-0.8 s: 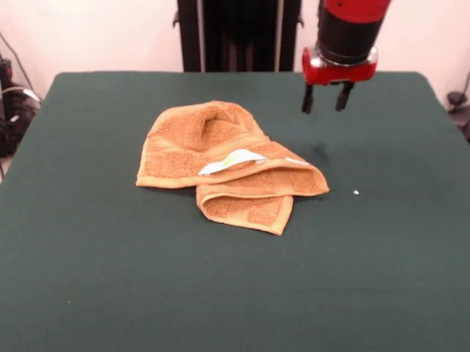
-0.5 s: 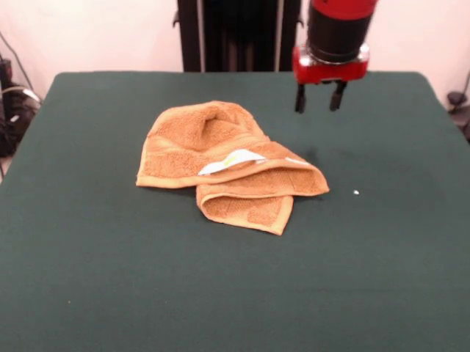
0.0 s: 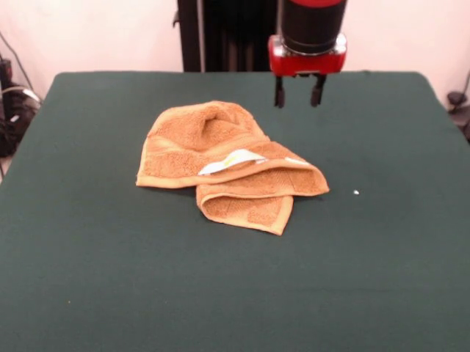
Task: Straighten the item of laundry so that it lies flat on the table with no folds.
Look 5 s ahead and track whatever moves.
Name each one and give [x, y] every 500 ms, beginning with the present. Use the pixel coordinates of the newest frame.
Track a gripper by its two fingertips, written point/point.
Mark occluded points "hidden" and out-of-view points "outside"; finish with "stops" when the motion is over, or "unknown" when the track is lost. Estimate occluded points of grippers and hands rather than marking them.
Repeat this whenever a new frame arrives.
gripper: [315, 106]/[289, 107] [318, 92]/[291, 94] [318, 88]/[291, 89] [301, 97]/[275, 99] [282, 116]/[256, 117] [271, 141]/[245, 143] [273, 151]/[248, 154] [274, 160]/[249, 163] [274, 160]/[249, 163] [274, 160]/[249, 163] [265, 161]/[258, 162]

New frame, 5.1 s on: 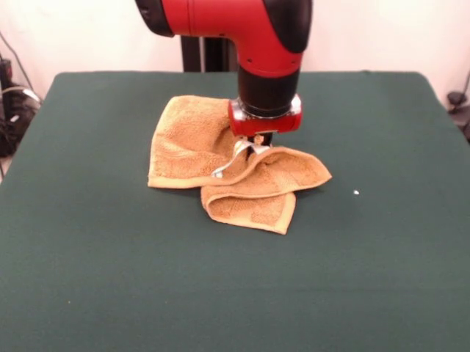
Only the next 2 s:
orange towel: [233, 161] [234, 160] [239, 159] [256, 150] [271, 136]
gripper: [265, 161]/[258, 162] [262, 162]/[262, 162] [266, 157]/[265, 157] [278, 131]/[278, 131] [286, 104]/[285, 104]

